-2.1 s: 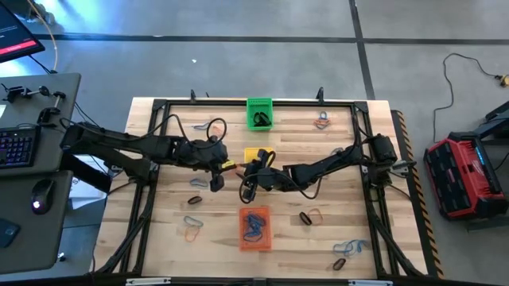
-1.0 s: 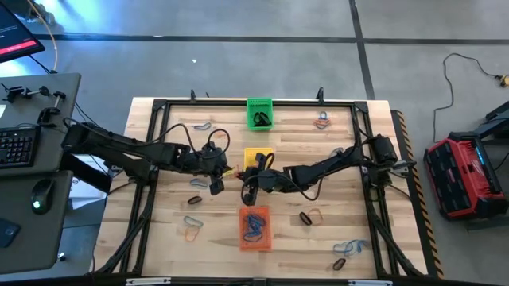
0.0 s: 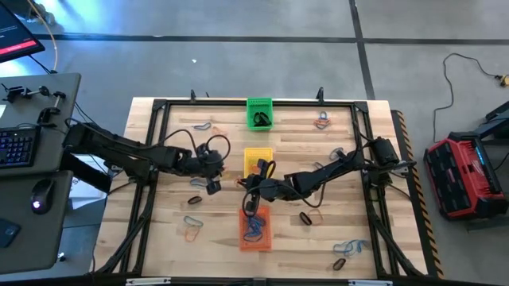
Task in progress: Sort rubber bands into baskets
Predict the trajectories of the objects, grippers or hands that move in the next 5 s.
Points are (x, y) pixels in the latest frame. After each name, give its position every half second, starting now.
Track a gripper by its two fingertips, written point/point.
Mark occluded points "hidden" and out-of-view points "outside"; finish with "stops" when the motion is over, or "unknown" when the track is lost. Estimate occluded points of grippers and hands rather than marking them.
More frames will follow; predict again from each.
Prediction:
orange rubber band: (238, 182) (241, 180) (250, 175) hidden (254, 168) stops
robot's left gripper: (224, 169)/(224, 169) (213, 167)/(213, 167) (220, 168)/(221, 172) (232, 176)/(232, 183) stops
robot's right gripper: (238, 181)/(238, 181) (242, 179)/(242, 179) (250, 175)/(250, 175) (257, 166)/(257, 166) (258, 164)/(258, 164) (258, 164)/(258, 164) (260, 163)/(260, 163) (261, 163)/(261, 163) (259, 164)/(259, 164) (258, 165)/(259, 165) (258, 168)/(259, 163)

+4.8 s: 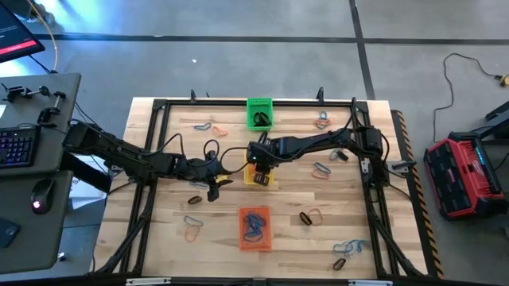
robot's right gripper: (258, 167)/(259, 163) (258, 164)/(259, 163) (263, 152)/(263, 152) (293, 171)/(293, 171) (302, 178)/(302, 178) (313, 177)/(315, 174) (317, 167)/(321, 163) (313, 165)/(316, 161) (314, 164)/(317, 161) (313, 163)/(314, 163) (309, 168)/(309, 167)

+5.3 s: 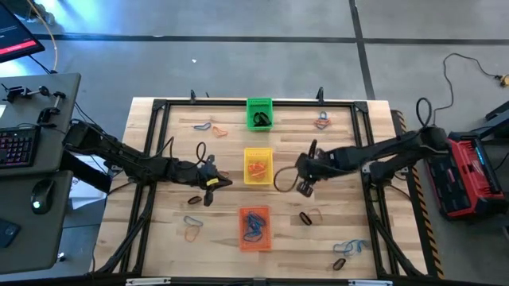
blue rubber band: hidden (281, 201) (256, 219) (253, 224) stops
robot's right gripper: (301, 175)/(301, 175) (278, 200)/(278, 200) (256, 226)/(256, 226) (253, 226)/(253, 226) (254, 228)/(254, 224) (261, 211)/(262, 205) (288, 182)/(288, 180) (306, 158)/(306, 158) (314, 141)/(314, 141) (320, 128)/(320, 128) (319, 126)/(324, 124)

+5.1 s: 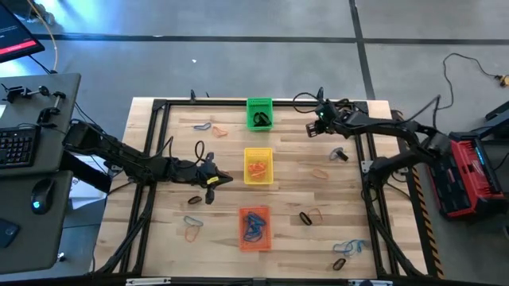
robot's right gripper: (317, 125)/(322, 124) (314, 126)/(319, 124) (312, 121)/(317, 119) (312, 120)/(316, 119) (313, 121)/(313, 121) (313, 123)/(315, 122) (310, 124)/(313, 122) (307, 122)/(307, 122) (302, 130)/(302, 129) (306, 129)/(312, 125) (306, 130)/(310, 128)

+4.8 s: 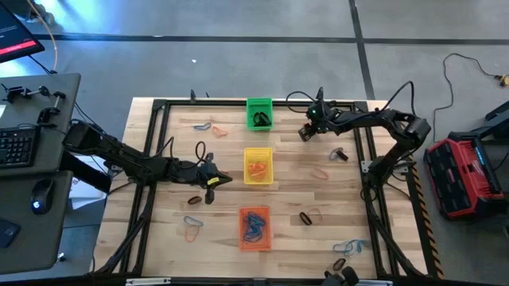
orange rubber band: hidden hidden (287, 148) (265, 166) (256, 168) stops
robot's left gripper: (232, 180)/(232, 180) (232, 180)/(232, 180) (232, 180)/(232, 180) (232, 180)/(232, 180) (232, 180)/(232, 180) (232, 180)/(232, 180) (233, 179)/(233, 179) (232, 179)/(232, 179) (232, 179)/(232, 179) (231, 165)/(231, 165) (221, 147)/(221, 147)
robot's right gripper: (306, 130)/(312, 126) (305, 132)/(306, 132) (287, 149)/(287, 149) (263, 164)/(263, 164) (255, 166)/(255, 166) (256, 169)/(257, 167) (250, 171)/(252, 167) (258, 161)/(258, 161) (289, 146)/(289, 146) (302, 140)/(302, 140) (302, 141)/(302, 141)

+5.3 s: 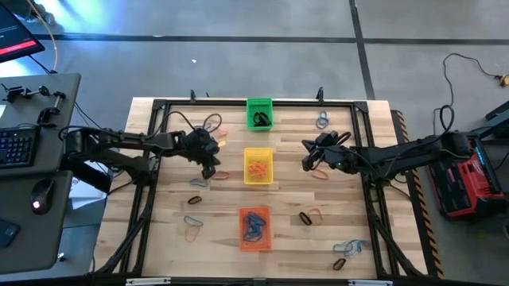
blue rubber band: (199, 183) hidden hidden hidden hidden (246, 213) (249, 215) (253, 217) stops
robot's left gripper: (220, 163)/(220, 163) (217, 174)/(217, 179) (205, 180)/(206, 188) (199, 179)/(200, 184) (211, 186)/(211, 186) (239, 202)/(239, 202) (250, 233)/(250, 233) (251, 232)/(249, 235) (244, 212)/(241, 223) (204, 199)/(205, 209) (193, 194)/(195, 203)
robot's right gripper: (302, 142)/(302, 142) (301, 146)/(301, 146) (301, 146)/(301, 146) (301, 146)/(301, 146) (300, 148)/(300, 148) (297, 154)/(297, 154) stops

